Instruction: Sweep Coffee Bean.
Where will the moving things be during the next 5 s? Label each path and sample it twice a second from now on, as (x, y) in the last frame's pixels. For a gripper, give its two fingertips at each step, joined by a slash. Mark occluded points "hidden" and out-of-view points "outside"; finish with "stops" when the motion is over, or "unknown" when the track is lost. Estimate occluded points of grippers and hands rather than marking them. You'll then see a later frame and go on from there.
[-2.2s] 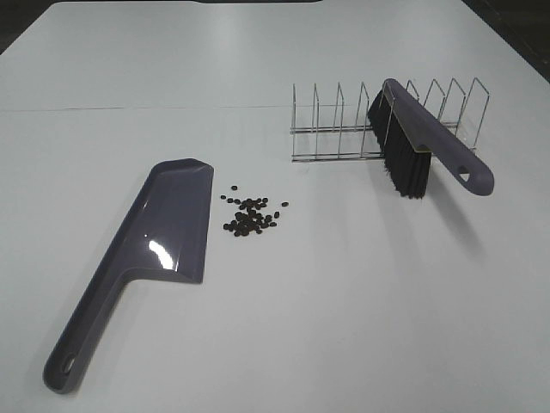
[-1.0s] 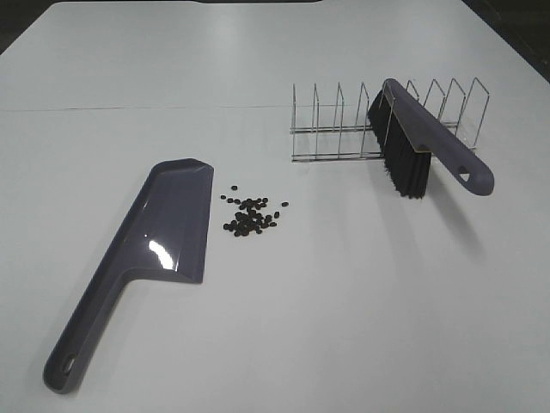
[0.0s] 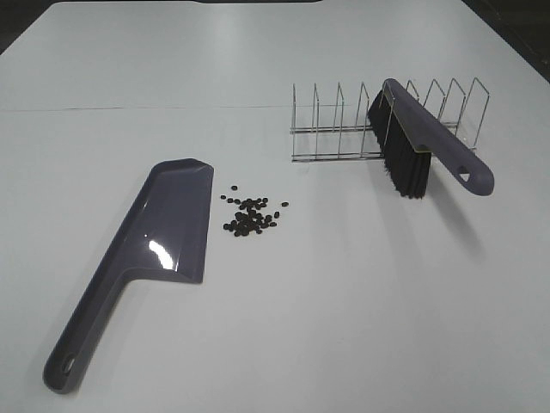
left gripper: outside outside outside outside outside outside (0, 277)/(93, 300) (30, 304)/(119, 311) (54, 309)/(129, 311) (68, 308)/(122, 311) (81, 306)/(113, 310)

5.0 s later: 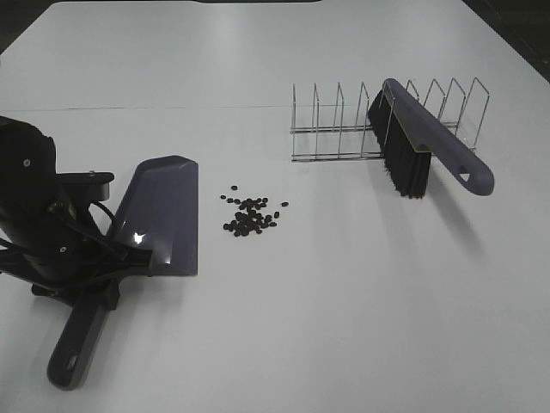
purple-gray dustpan: (136, 250) (135, 252) (130, 246) (128, 241) (128, 241) (128, 241) (131, 238) (132, 238) (132, 240) stops
left gripper: (81, 306)/(113, 310) (74, 304)/(106, 309) (63, 296)/(97, 302) (59, 291)/(95, 298) (60, 291)/(95, 299) (60, 292)/(96, 299) (64, 290)/(101, 296) (66, 289)/(103, 296) (66, 292)/(103, 298) stops
right gripper: outside outside outside outside outside outside (463, 102)/(548, 99) (429, 100)/(514, 95) (405, 125)/(479, 117) (381, 150)/(443, 138) (400, 145)/(429, 139)

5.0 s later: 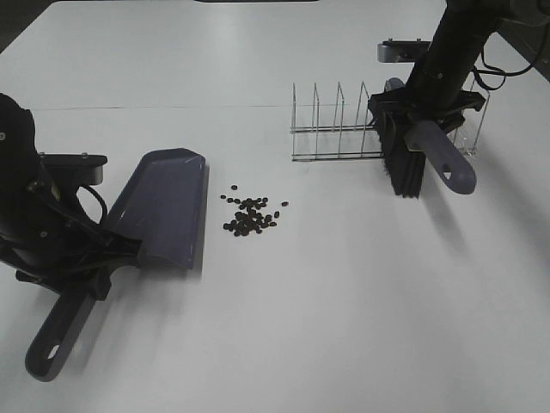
purple-gray dustpan: (132, 244) (132, 244) (131, 243) (131, 243) (131, 243) (137, 245) (142, 248) stops
purple-gray brush with black bristles: (415, 140) (419, 139) (411, 138) (402, 137) (394, 141) (394, 174) (394, 206) (326, 228) (245, 244) (196, 242) (191, 226)
pile of dark coffee beans: (250, 215) (250, 215) (250, 215) (250, 215) (250, 215) (250, 215) (250, 215) (250, 215) hidden (156, 220) (152, 222)
left gripper: (65, 294)/(102, 300) (65, 294)/(102, 300) (64, 292)/(101, 298) (64, 289)/(99, 296) (64, 287)/(99, 295) (70, 289)/(104, 297) (77, 291)/(109, 300) stops
right gripper: (400, 145)/(429, 139) (407, 145)/(433, 138) (394, 146)/(423, 137) (379, 147)/(411, 135) (366, 152)/(401, 138) (366, 178)/(399, 166) (365, 205)/(397, 194) (303, 233)/(331, 222) (218, 247)/(250, 237) (168, 243)/(205, 236) (167, 227)/(203, 220)

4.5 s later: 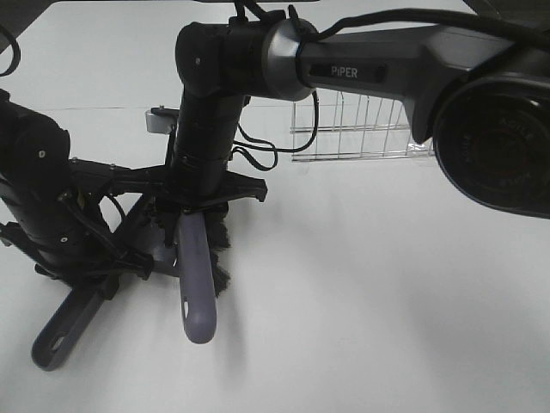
purple-gray brush with black bristles: (196, 243) (191, 227) (186, 211) (197, 195) (235, 208) (273, 221) (268, 228) (224, 229) (185, 227) (210, 199) (243, 177)
right gripper: (168, 244)/(205, 237) (167, 228)/(203, 221) (166, 211)/(201, 205) (177, 196)/(212, 187) (214, 209)/(247, 199) (252, 223)/(282, 211) (247, 228)/(277, 219) (205, 227)/(238, 223) (167, 222)/(204, 223) (189, 197)/(225, 193) (224, 182)/(255, 171)

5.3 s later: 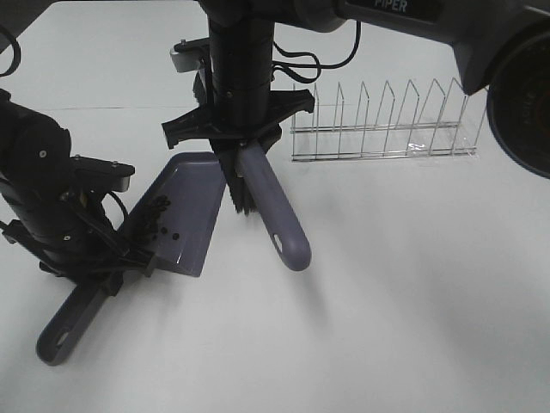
purple-gray dustpan: (146, 244) (146, 244) (146, 244) (146, 244) (144, 248) (144, 250) (143, 251) stops
purple-gray brush with black bristles: (249, 170) (328, 173) (410, 186) (422, 198) (417, 209) (411, 199) (406, 190) (395, 176) (381, 152) (368, 141) (367, 140)
pile of dark coffee beans: (149, 221) (149, 221) (149, 221) (149, 222) (146, 226) (145, 227) (144, 228) stops
left gripper: (81, 286)/(114, 296) (81, 286)/(114, 296) (81, 286)/(114, 296) (82, 289)/(116, 298) (81, 294)/(114, 303) (80, 296)/(114, 305) (79, 299)/(113, 307) (79, 299)/(113, 308) (79, 301)/(113, 310) stops
right gripper: (232, 178)/(263, 165) (305, 181)/(340, 165) (381, 194)/(419, 179) (393, 208)/(431, 190) (391, 224)/(427, 205) (387, 212)/(422, 195) (383, 199)/(418, 185) (376, 185)/(410, 173) (363, 162)/(393, 153) (353, 152)/(382, 145) (350, 136)/(383, 133)

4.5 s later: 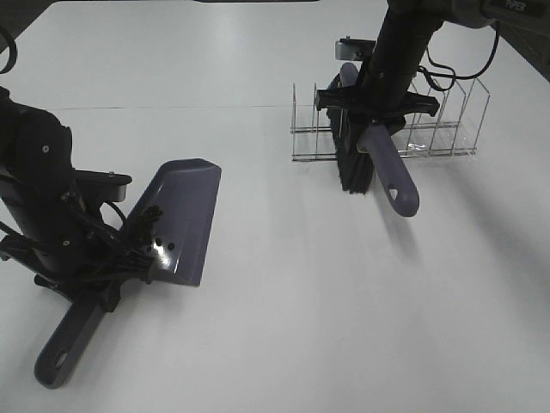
purple-gray dustpan: (141, 255) (141, 254) (141, 254) (142, 253) (156, 235) (169, 218) stops
pile of dark coffee beans: (142, 231) (141, 231) (141, 231) (142, 230) (153, 217) (163, 205) stops
left gripper: (77, 304)/(112, 312) (78, 304)/(112, 312) (78, 304)/(112, 312) (79, 302)/(113, 311) (94, 284)/(132, 290) (105, 265)/(150, 269) (65, 239)/(138, 241) (0, 172)/(54, 177) outside outside outside
right gripper: (352, 151)/(382, 145) (350, 135)/(384, 132) (347, 119)/(386, 119) (345, 102)/(388, 105) (350, 71)/(395, 74) (355, 38)/(404, 43) (376, 4)/(429, 11) (423, 40)/(484, 45) (495, 116)/(542, 119) outside outside

